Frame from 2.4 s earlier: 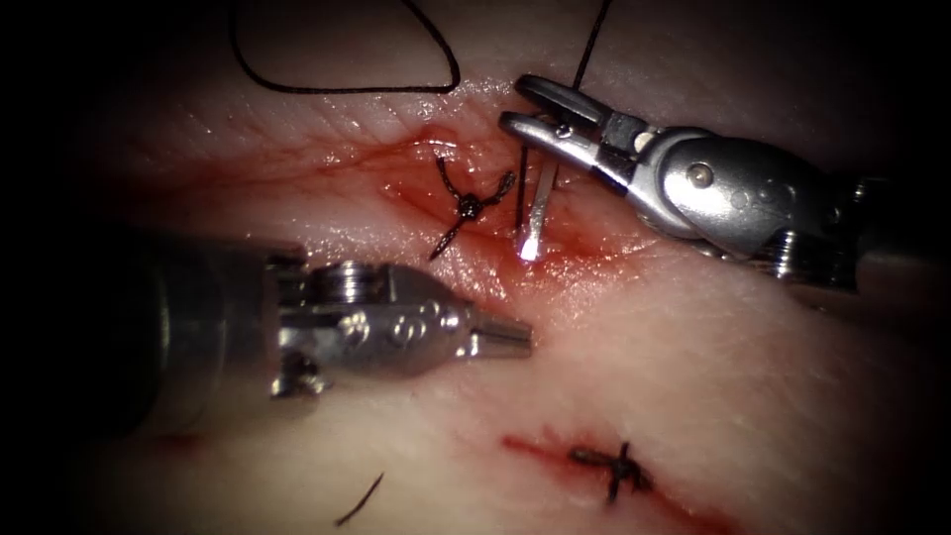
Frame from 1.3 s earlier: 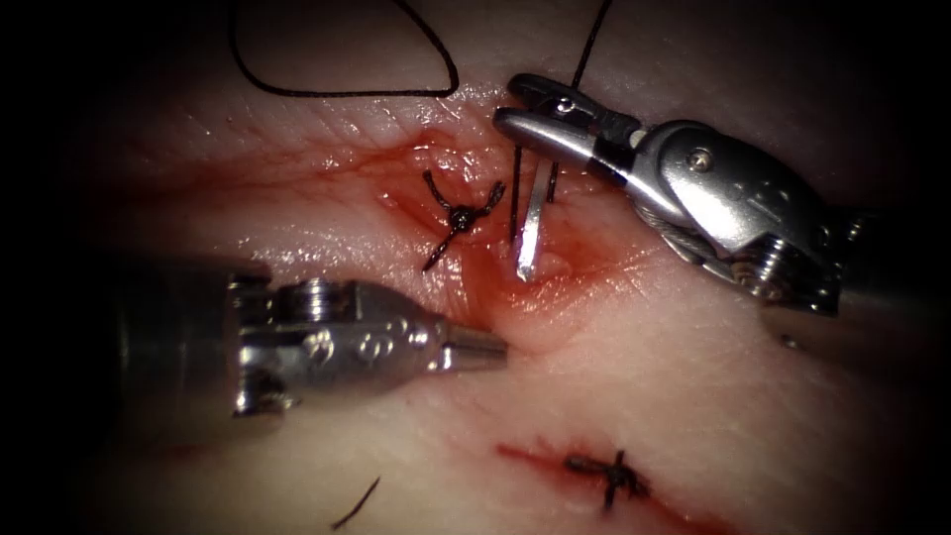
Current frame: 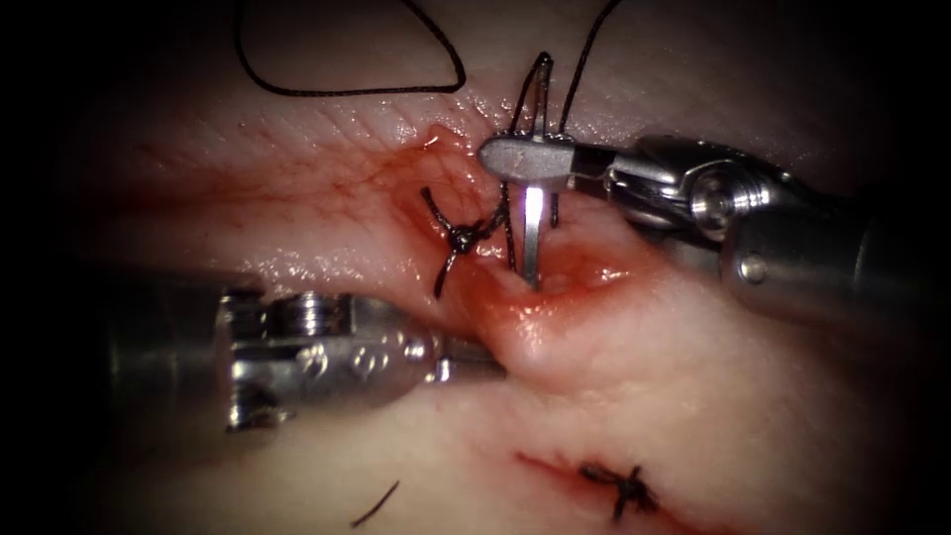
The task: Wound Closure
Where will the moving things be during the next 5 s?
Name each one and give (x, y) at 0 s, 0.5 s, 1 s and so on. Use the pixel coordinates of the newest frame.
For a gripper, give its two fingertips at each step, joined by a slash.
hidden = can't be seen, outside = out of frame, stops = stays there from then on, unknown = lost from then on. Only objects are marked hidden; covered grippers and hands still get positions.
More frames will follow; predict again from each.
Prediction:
curved suture needle: (536, 187) (539, 212) (541, 236) (544, 260) (533, 279) (561, 237) (557, 221) (541, 214) (526, 208) (448, 371) (401, 466)
black suture thread: (431, 82) (433, 84) (435, 86) (437, 88) (434, 85) (429, 78) (426, 78) (424, 80) (422, 82) (426, 103) (428, 115)
left gripper: (513, 358)/(511, 376) (506, 358)/(504, 376) (499, 358)/(497, 375) (492, 358)/(490, 374) (482, 348)/(480, 365) (492, 320)/(489, 354) (518, 297)/(516, 336) (547, 276)/(547, 316) (576, 256)/(578, 296) (485, 397)/(475, 445) (431, 482)/(414, 533)
right gripper: (480, 155)/(489, 146) (482, 182)/(490, 173) (484, 209)/(491, 200) (486, 236)/(492, 227) (472, 255)/(479, 243) (502, 212)/(508, 203) (545, 201)/(550, 182) (590, 202)/(592, 170) (635, 202)/(635, 158) (603, 301)/(603, 192) (554, 367)/(555, 225)

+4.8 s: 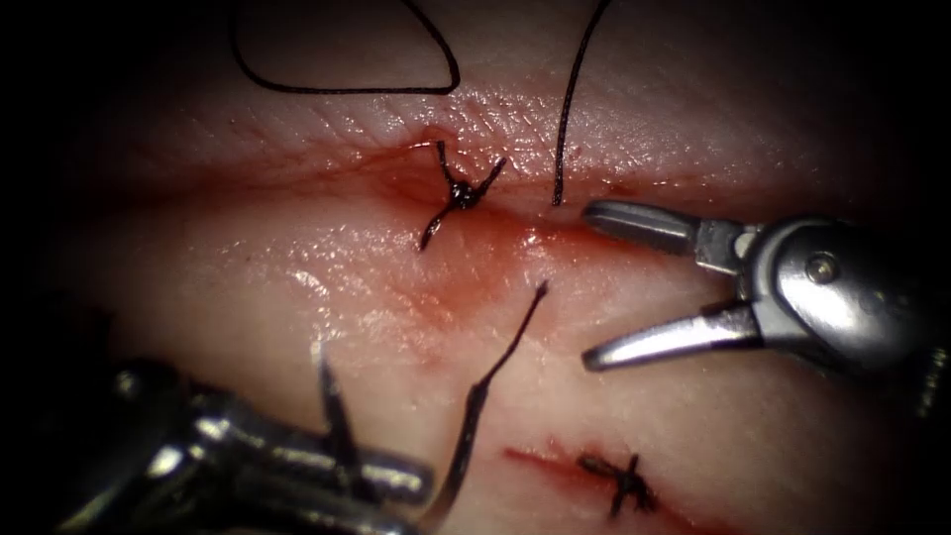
curved suture needle: (401, 468) (400, 462) (275, 412) (235, 397) (195, 383) (151, 367) (86, 345) (89, 282) (128, 206) (71, 201) (68, 201)
black suture thread: (428, 116) (428, 114) (423, 123) (414, 162) (405, 200) (395, 225) (376, 198) (370, 192) (374, 206) (366, 201) (370, 168)
left gripper: (429, 481)/(413, 533) (434, 483)/(415, 533) (302, 434)/(269, 516) (254, 440)/(234, 515) (207, 446)/(200, 515) (169, 450)/(172, 514) outside outside (128, 254)/(145, 303) (58, 208)/(74, 253) (46, 209)/(63, 254)
right gripper: (584, 361)/(584, 213) (510, 376)/(513, 244) (492, 389)/(498, 279) (478, 437)/(483, 358) (463, 484)/(469, 438) (459, 498)/(465, 477) (495, 377)/(501, 355) (503, 363)/(509, 341) (488, 465)/(503, 399) (504, 498)/(538, 327) (503, 394)/(539, 252)

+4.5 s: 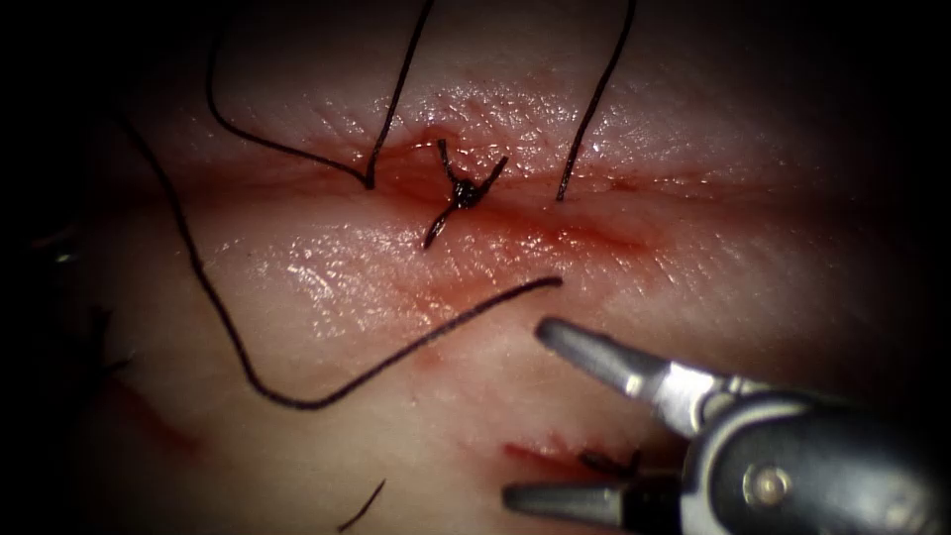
curved suture needle: (71, 201) (68, 201) (71, 194) (85, 204) (92, 216) (91, 221) (92, 221) (92, 223) (95, 224) (100, 226) (105, 228)
black suture thread: (366, 201) (370, 168) (374, 167) (372, 235) (371, 276) (373, 279) (373, 279) (374, 278) (386, 317) (391, 329) (392, 330)
left gripper: (58, 208)/(74, 253) (46, 209)/(63, 254) (56, 201)/(72, 243) (84, 207)/(101, 247) (98, 214)/(115, 252) (99, 212)/(117, 249) (102, 213)/(120, 251) (103, 215)/(120, 252) (103, 217)/(120, 255) (109, 220)/(127, 258) (115, 222)/(133, 259)
right gripper: (504, 498)/(538, 327) (503, 394)/(539, 252) (507, 357)/(526, 291) outside outside (545, 441)/(574, 284) (511, 375)/(540, 237) (533, 347)/(544, 302) outside (452, 533)/(462, 498) (512, 478)/(522, 367)

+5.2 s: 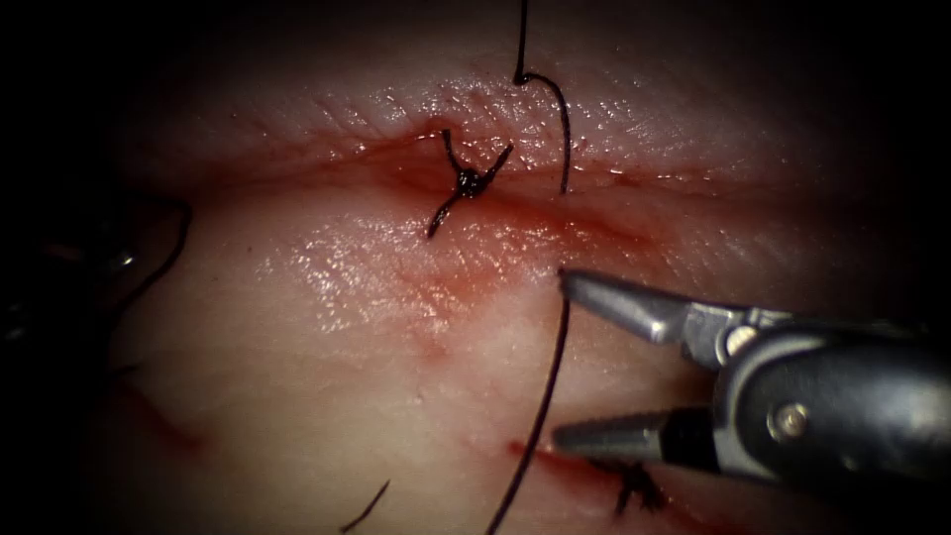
curved suture needle: (107, 229) (107, 231) (107, 232) (107, 233) (107, 233) (117, 190) (179, 103) (223, 61) (235, 53) (244, 45) (246, 43)
black suture thread: (392, 330) (396, 333) (399, 337) (397, 343) (386, 352) (388, 352) (391, 347) (391, 345) (391, 345) (393, 338) (394, 322)
left gripper: (116, 223)/(134, 260) (116, 225)/(134, 262) (117, 228)/(135, 265) (117, 228)/(135, 266) (117, 228)/(135, 265) (140, 198)/(162, 231) (210, 112)/(234, 144) (255, 65)/(276, 97) (271, 56)/(290, 87) (290, 47)/(309, 76) (302, 44)/(319, 73)
right gripper: (553, 440)/(562, 279) (531, 464)/(537, 354) (508, 489)/(513, 429) (495, 504)/(498, 474) outside (730, 533)/(741, 407) (754, 376)/(790, 234) (677, 180)/(738, 77) (564, 105)/(631, 54) (548, 109)/(590, 75) (570, 62)/(581, 49)

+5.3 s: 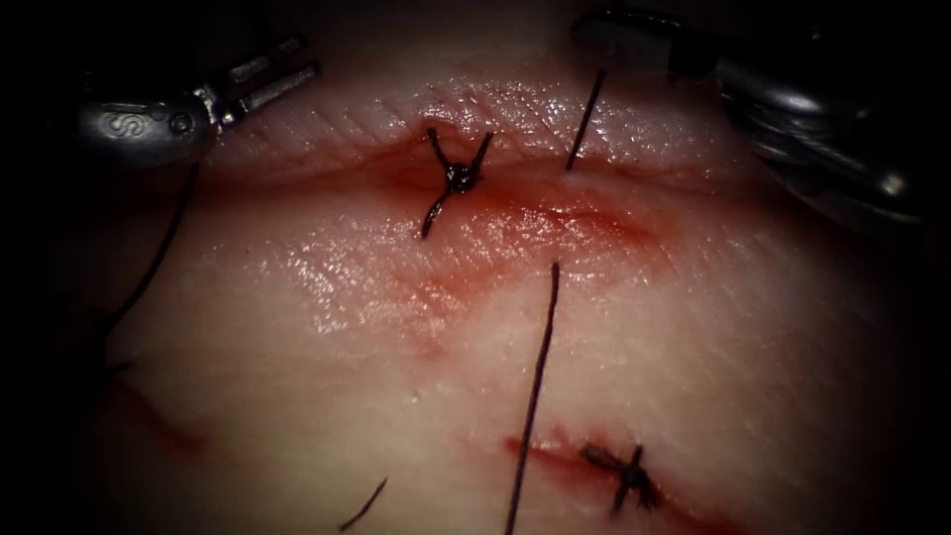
black suture thread: (392, 314) (392, 311) (392, 303) (392, 303) (392, 303) (392, 303) (389, 303) (387, 303) (382, 303) (376, 303) (374, 302)
left gripper: (302, 42)/(318, 70) (306, 146)/(306, 155) (189, 190)/(186, 201) (323, 262)/(316, 300) (457, 334)/(446, 400) (558, 403)/(544, 485) (524, 463)/(513, 508) (490, 523)/(482, 530) (497, 501)/(490, 510) (514, 459)/(508, 479) (526, 413)/(519, 461)
right gripper: (572, 34)/(582, 19) (574, 30)/(584, 15) (590, 62)/(655, 0) (650, 122)/(704, 44) (711, 182)/(752, 87) (757, 234)/(788, 125) (745, 251)/(776, 142) (733, 268)/(763, 159) (657, 301)/(674, 182) (564, 337)/(566, 207) (489, 352)/(481, 230)

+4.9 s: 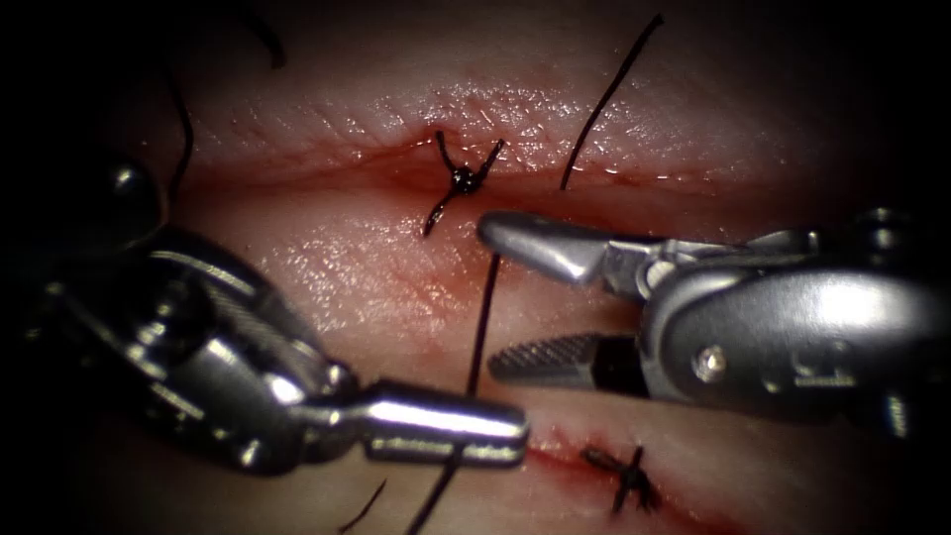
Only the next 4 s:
black suture thread: (371, 303) (382, 297) (389, 291) (401, 290) (407, 288) (412, 287) (410, 287) (363, 280) (346, 248)
left gripper: (528, 425)/(523, 455) (521, 365)/(503, 484) (517, 333)/(496, 513) (536, 363)/(522, 486) (569, 414)/(544, 513) (600, 464)/(570, 533) (610, 502)/(596, 533) (453, 421)/(450, 451) (339, 324)/(340, 354)
right gripper: (490, 366)/(480, 227) (486, 300)/(485, 240) (529, 214)/(533, 192) (597, 153)/(602, 134) (602, 141)/(607, 123) (604, 132)/(609, 115) (597, 137)/(603, 119) (608, 164)/(613, 144) (587, 259)/(606, 139)

